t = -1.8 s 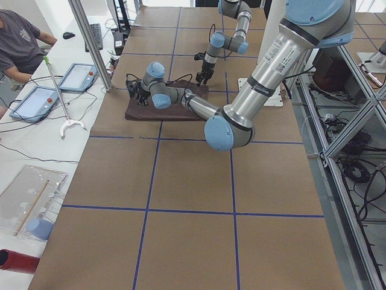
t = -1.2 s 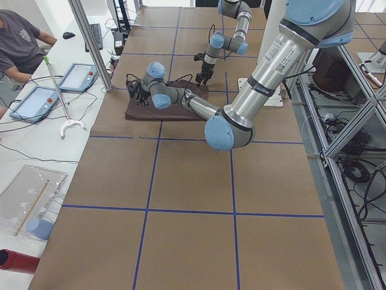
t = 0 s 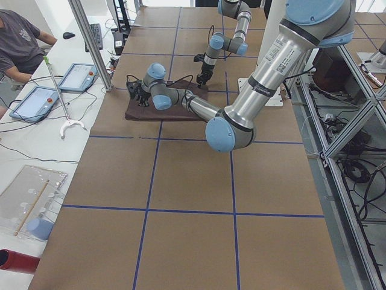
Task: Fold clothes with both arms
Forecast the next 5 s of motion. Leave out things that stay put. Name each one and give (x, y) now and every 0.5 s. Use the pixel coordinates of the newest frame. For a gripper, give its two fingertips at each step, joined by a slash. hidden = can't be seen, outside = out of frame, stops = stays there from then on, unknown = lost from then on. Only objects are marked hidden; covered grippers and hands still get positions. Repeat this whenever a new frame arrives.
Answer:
dark brown garment: (167, 101) (168, 101) (175, 99) (186, 94) (189, 93) (190, 92) (190, 92) (191, 92) (193, 91) (196, 90) (200, 88)
robot's left gripper: (139, 105)/(138, 100) (140, 104)/(139, 100) (144, 102)/(142, 97) (176, 100)/(174, 95) (212, 107)/(209, 102) (226, 107)/(222, 102) (229, 107)/(225, 102) (229, 110)/(226, 105) (230, 110)/(227, 106) (228, 107)/(228, 106) (234, 90)/(234, 89)
robot's right gripper: (199, 88)/(203, 86) (201, 88)/(201, 87) (205, 83)/(206, 83) (218, 76)/(218, 76) (220, 74)/(221, 74) (221, 74)/(221, 74) (221, 74)/(221, 74) (221, 74)/(221, 74) (221, 74)/(221, 74) (221, 73)/(221, 73) (224, 64)/(224, 64)

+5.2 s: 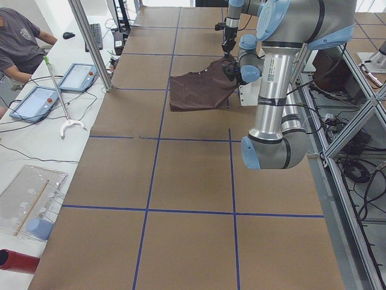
dark brown garment: (201, 87) (200, 84) (195, 86) (190, 87) (189, 89) stops
robot's left gripper: (238, 85)/(237, 85) (220, 82)/(220, 82) (200, 86)/(200, 85) (172, 99)/(172, 98) (154, 106)/(153, 97) (162, 97)/(159, 84) (172, 104)/(167, 93) (172, 103)/(169, 98) (177, 103)/(175, 100) (178, 102)/(178, 102) (179, 98)/(179, 98)
robot's right gripper: (226, 59)/(227, 59) (218, 51)/(218, 51) (199, 56)/(199, 56) (174, 65)/(175, 65) (151, 67)/(159, 64) (151, 61)/(159, 58) (154, 59)/(162, 56) stops

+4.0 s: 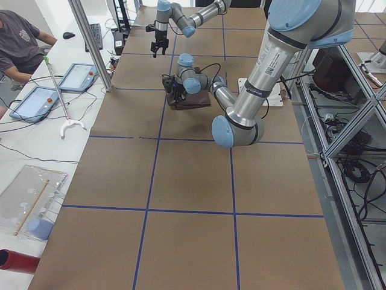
robot's left gripper: (177, 103)/(175, 100) (178, 102)/(178, 102) (179, 98)/(179, 98) (178, 103)/(178, 102) (176, 101)/(172, 91) (183, 95)/(179, 87) (183, 97)/(183, 97) (169, 105)/(169, 105) (165, 112)/(165, 112) (155, 103)/(155, 103) (160, 100)/(160, 97)
robot's right gripper: (155, 58)/(164, 55) (155, 58)/(164, 55) (156, 58)/(164, 55) (156, 57)/(164, 55) (156, 57)/(164, 55) (156, 58)/(164, 55) (156, 58)/(165, 55) (158, 59)/(166, 56) (159, 60)/(168, 57) (160, 64)/(169, 61) (160, 77)/(168, 73)

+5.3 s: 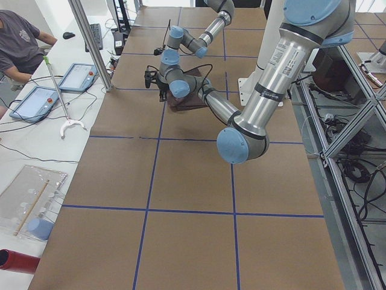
robot's right gripper: (162, 81)/(167, 78) (162, 83)/(165, 79) (161, 85)/(163, 81) (162, 86)/(163, 82) (164, 87)/(164, 84) (165, 87)/(165, 85) (166, 86)/(166, 86) (163, 80)/(163, 80) (161, 77)/(161, 77) (161, 77)/(161, 75) (162, 64)/(163, 61)

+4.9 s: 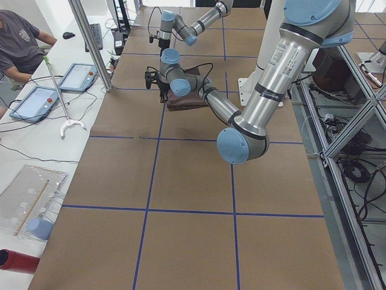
robot's left gripper: (162, 103)/(162, 97) (159, 110)/(160, 104) (136, 133)/(140, 126) (113, 173)/(123, 160) (124, 198)/(135, 179) (152, 198)/(161, 178) (162, 200)/(169, 180) (162, 201)/(169, 180) (161, 203)/(168, 183) (156, 203)/(165, 183) (154, 200)/(163, 181)
robot's right gripper: (162, 67)/(162, 63) (162, 45)/(164, 41) (164, 25)/(165, 20) (170, 10)/(171, 6) (178, 10)/(178, 5) (184, 10)/(183, 5) (187, 12)/(186, 7) stops

